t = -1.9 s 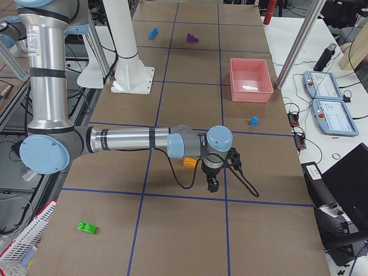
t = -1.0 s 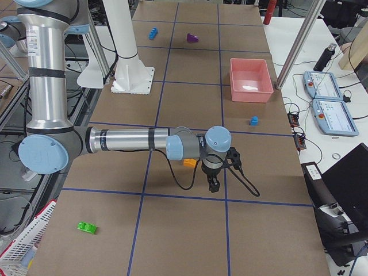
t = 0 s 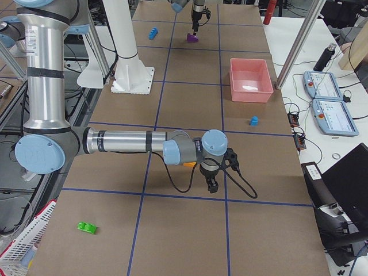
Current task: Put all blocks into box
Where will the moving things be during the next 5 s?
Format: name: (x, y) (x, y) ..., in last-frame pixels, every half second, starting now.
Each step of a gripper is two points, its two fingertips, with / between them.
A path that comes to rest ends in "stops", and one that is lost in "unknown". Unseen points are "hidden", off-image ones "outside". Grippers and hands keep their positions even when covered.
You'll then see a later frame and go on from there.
purple block: (192, 38) (192, 38) (195, 38) (205, 40) (214, 41) (227, 47) (237, 56) (243, 71) (246, 80) (244, 80) (242, 80)
orange block: (190, 162) (190, 162) (190, 162) (190, 162) (190, 162) (189, 162) (191, 158) (200, 145) (212, 125) (233, 94) (250, 71)
robot's left gripper: (193, 30)/(194, 35) (190, 34)/(190, 41) (189, 38)/(190, 41) (195, 43)/(196, 45) (210, 42)/(211, 44) (222, 45)/(224, 47) (236, 56)/(238, 58) (243, 65)/(245, 67) (243, 58)/(249, 63) (229, 48)/(235, 52) (212, 36)/(215, 40)
robot's right gripper: (204, 170)/(210, 189) (204, 169)/(210, 188) (202, 167)/(208, 185) (200, 158)/(201, 175) (192, 152)/(191, 168) (187, 154)/(187, 169) (188, 154)/(188, 163) (193, 150)/(193, 155) (216, 117)/(215, 122) (241, 76)/(240, 80) (249, 69)/(247, 73)

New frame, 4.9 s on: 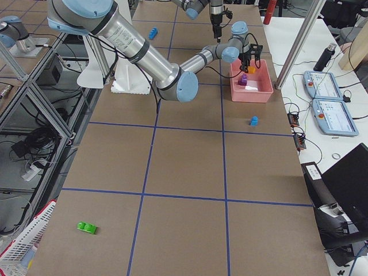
orange block: (250, 70) (252, 79) (254, 87) stops
long blue block: (153, 33) (153, 33) (153, 33) (153, 33) (153, 33) (153, 33) (153, 33) (153, 32) (152, 30) (157, 31) (165, 35)
robot's left gripper: (216, 39)/(218, 43) (195, 29)/(197, 33) (178, 27)/(182, 33) (167, 22)/(173, 27) (157, 27)/(165, 32) (151, 29)/(159, 34) (148, 31)/(156, 36) (147, 32)/(154, 36) (149, 33)/(152, 35) (151, 29)/(155, 31) (158, 34)/(162, 34)
robot's right gripper: (248, 68)/(247, 73) (250, 65)/(245, 74) (253, 59)/(248, 71) (262, 59)/(255, 70) (266, 52)/(260, 64) (265, 47)/(259, 60) (265, 44)/(259, 57) (267, 41)/(261, 55) (267, 49)/(261, 64) (258, 68)/(252, 83) (236, 95)/(231, 112)

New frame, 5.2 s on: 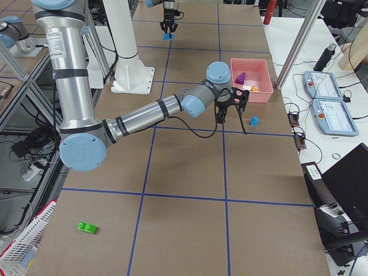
long blue block: (168, 36) (189, 41) (217, 45) (241, 54) (248, 75) (251, 84) (253, 85) (254, 85) (254, 85) (254, 85) hidden
green block: (87, 228) (87, 228) (87, 228) (87, 228) (87, 228) hidden hidden hidden hidden (121, 208) (172, 162)
robot's left gripper: (166, 38)/(169, 39) (186, 43)/(190, 43) (213, 46)/(217, 46) (242, 53)/(247, 53) (250, 61)/(255, 62) (248, 56)/(259, 58) (233, 40)/(240, 45) (221, 27)/(223, 33) (217, 11)/(215, 17) outside/(209, 6) outside/(200, 1)
robot's right gripper: (229, 104)/(224, 120) (219, 119)/(214, 136) (186, 153)/(182, 171) (143, 183)/(137, 202) (114, 204)/(107, 224) (98, 218)/(90, 239) (91, 220)/(82, 241) (91, 220)/(82, 240) (90, 223)/(87, 232) (119, 209)/(117, 216) (196, 169)/(195, 176)

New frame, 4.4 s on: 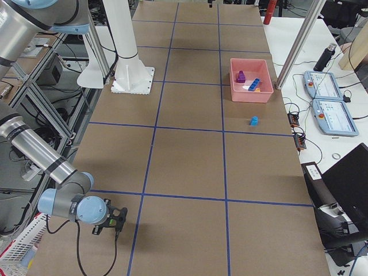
green block: (108, 221) (158, 174) (209, 128) (245, 93) (241, 87) (238, 82) (235, 78) stops
small blue block: (254, 121) (254, 121) (254, 121) (254, 121) (254, 121) (254, 121) (254, 121) (254, 121) (258, 117) (262, 113) (264, 107)
robot's left gripper: (214, 1)/(211, 8) outside/(203, 2) outside outside outside outside outside outside outside stops
robot's right gripper: (105, 215)/(102, 223) (174, 183)/(173, 190) (233, 128)/(233, 134) (249, 85)/(249, 89) (251, 76)/(250, 80) (257, 72)/(255, 82) (262, 93)/(261, 105) (253, 110)/(253, 121) (251, 119)/(252, 129) (251, 121)/(252, 125) (263, 106)/(264, 110)

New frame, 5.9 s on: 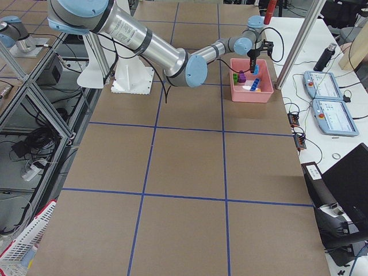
small blue block: (255, 70) (249, 80) (247, 84) stops
robot's right gripper: (252, 68)/(252, 73) (238, 62)/(236, 73) (219, 78)/(216, 91) (209, 116)/(208, 133) (179, 157)/(179, 177) (173, 165)/(172, 186) (174, 166)/(173, 186) (175, 166)/(174, 187) (176, 167)/(175, 187) (178, 167)/(178, 187) (180, 168)/(180, 188)

